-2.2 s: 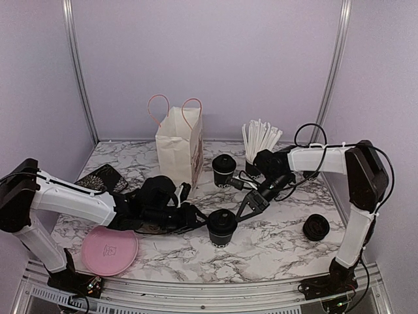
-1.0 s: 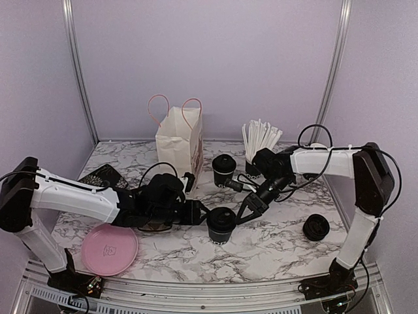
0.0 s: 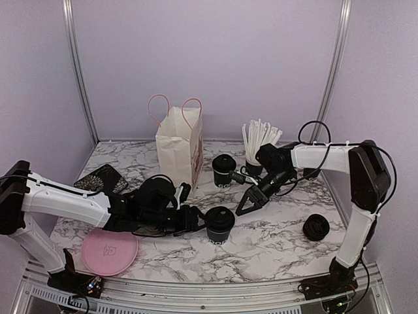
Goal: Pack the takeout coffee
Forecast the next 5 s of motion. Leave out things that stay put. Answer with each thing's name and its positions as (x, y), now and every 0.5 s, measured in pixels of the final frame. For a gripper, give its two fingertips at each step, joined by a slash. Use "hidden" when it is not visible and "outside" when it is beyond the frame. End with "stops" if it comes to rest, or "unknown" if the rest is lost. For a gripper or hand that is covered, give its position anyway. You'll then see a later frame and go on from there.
black lidded coffee cup: (219, 225) (219, 222) (219, 218) (219, 218) (219, 218) (219, 218) (219, 218) (220, 215) (221, 213) stops
robot's left gripper: (198, 227)/(210, 224) (198, 226)/(210, 222) (194, 218)/(206, 215) (197, 220)/(207, 216) (201, 222)/(211, 218) (206, 227)/(214, 224) (208, 227)/(213, 224) (205, 219)/(208, 217) (201, 212)/(207, 210) (187, 178)/(209, 178) (142, 121)/(171, 131)
robot's right gripper: (237, 214)/(239, 213) (233, 223)/(234, 220) (238, 226)/(238, 223) (240, 205)/(242, 204) (232, 207)/(234, 206) (229, 207)/(230, 206) (230, 207)/(232, 206) (234, 208)/(236, 205) (235, 214)/(237, 211) (248, 193)/(251, 188) (274, 145)/(283, 130)

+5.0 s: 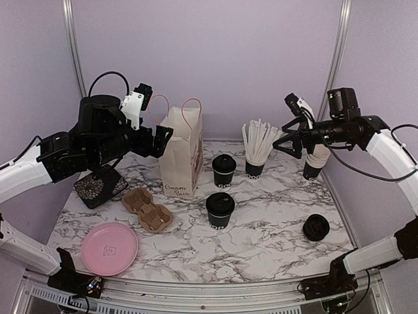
black lidded coffee cup: (220, 211) (220, 211) (220, 211) (220, 211) (220, 210) (218, 209) (230, 207) (265, 187) (281, 178) (287, 175) (289, 174)
robot's left gripper: (142, 121)/(171, 131) (101, 128)/(131, 132) (100, 129)/(128, 131) (107, 131)/(134, 133) (108, 132)/(135, 135) (109, 132)/(136, 135) (111, 133)/(137, 136) (112, 133)/(138, 137) (112, 134)/(138, 138) (113, 136)/(139, 140) (132, 105)/(153, 104)
robot's right gripper: (274, 145)/(283, 130) (279, 155)/(284, 138) (248, 184)/(248, 162) (227, 207)/(222, 183) (228, 212)/(221, 190) (223, 210)/(218, 193) (235, 204)/(233, 189) (266, 183)/(269, 172) (290, 166)/(297, 159) (287, 168)/(299, 160) (293, 156)/(305, 145)

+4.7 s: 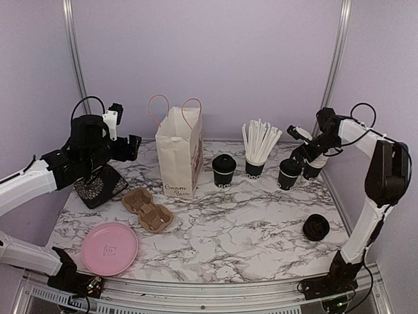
white paper bag with orange handles: (180, 152) (180, 152) (180, 152) (180, 152) (178, 144) (172, 122) (194, 157) (221, 194) (238, 205) (246, 209) (246, 209)
robot's left gripper: (115, 135)/(140, 139) (138, 104)/(159, 102) (155, 118)/(164, 117) (161, 121)/(166, 120) (164, 122)/(164, 122) (160, 102)/(160, 102) (170, 95)/(170, 95) (213, 169)/(213, 169) (236, 175)/(236, 175) (232, 163)/(238, 172) (152, 165)/(164, 176)
robot's right gripper: (288, 165)/(300, 156) (292, 160)/(303, 149) (290, 166)/(299, 156) (290, 169)/(300, 159) (291, 168)/(301, 157) (290, 166)/(299, 156) (293, 156)/(302, 145) (297, 151)/(307, 139) (297, 158)/(305, 145) (295, 161)/(303, 148) (293, 170)/(300, 157)

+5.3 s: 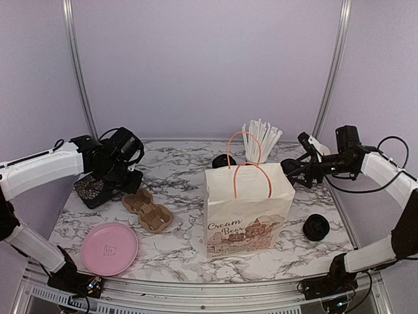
brown cardboard cup carrier: (148, 210) (148, 210) (150, 205) (154, 201) stops
robot's left gripper: (135, 187)/(135, 188) (140, 193)/(140, 193) (148, 188)/(150, 188) (172, 191)/(177, 192) (158, 173)/(173, 180) (150, 192)/(158, 200) (151, 192)/(158, 198) (149, 191)/(156, 196) (150, 190)/(158, 196) (150, 191)/(158, 198) (152, 195)/(157, 200)
robot's right gripper: (289, 176)/(297, 162) (289, 177)/(298, 161) (289, 178)/(298, 161) (288, 179)/(297, 163) (288, 180)/(296, 164) (288, 181)/(296, 165) (287, 182)/(296, 166) stops

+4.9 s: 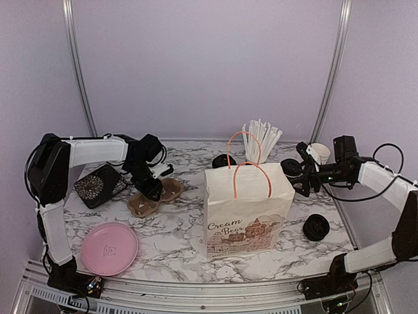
white paper bag with orange handles: (246, 209) (246, 209) (246, 209) (246, 209) (246, 209) (246, 209) (246, 209) (246, 210) (246, 211) (252, 216) (253, 218)
brown cardboard cup carrier: (155, 198) (156, 194) (169, 172) (220, 152) (247, 139) (251, 129) (252, 121) (256, 137) (257, 153) (254, 164) (252, 166)
robot's left gripper: (151, 194)/(158, 200) (152, 196)/(157, 199) (164, 152)/(169, 157) (220, 125)/(224, 132) (244, 143)/(246, 150) (245, 126)/(248, 133) (244, 119)/(248, 124) (252, 136)/(255, 141) (253, 152)/(256, 156) (251, 163)/(254, 168) (251, 160)/(254, 166)
robot's right gripper: (287, 185)/(294, 169) (287, 186)/(294, 170) (286, 186)/(294, 170) (288, 179)/(295, 163) (294, 163)/(298, 143) (293, 188)/(279, 154) (276, 225)/(253, 188) (278, 236)/(251, 199) (280, 237)/(254, 200) (284, 231)/(258, 191) (304, 167)/(293, 118)

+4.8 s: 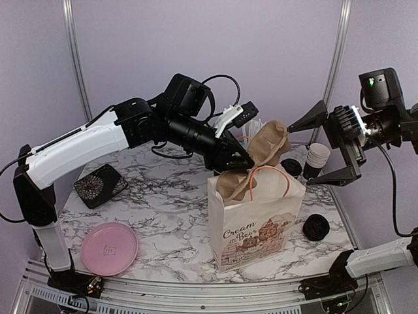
white paper bag with orange handles: (253, 217) (252, 218) (249, 219) (245, 219) (242, 218) (241, 217) (238, 215) (237, 215) stops
brown cardboard cup carrier: (253, 163) (251, 173) (249, 182) (246, 188) (242, 195) (239, 203) (237, 210) hidden hidden hidden hidden
robot's left gripper: (249, 160)/(252, 166) (249, 169)/(252, 175) (247, 183)/(250, 189) (242, 189)/(245, 196) (236, 200)/(240, 206) (235, 207)/(239, 213) (232, 213)/(237, 219) (229, 218)/(235, 224) (226, 228)/(233, 234) (231, 206)/(243, 218) (225, 142)/(239, 153)
robot's right gripper: (306, 181)/(288, 130) (293, 136)/(296, 105) (296, 132)/(304, 114) (291, 146)/(297, 129) (290, 153)/(295, 135) (289, 158)/(293, 139) (286, 172)/(289, 153) (285, 206)/(278, 180) (286, 213)/(277, 185) (286, 211)/(276, 184) (285, 203)/(274, 176)

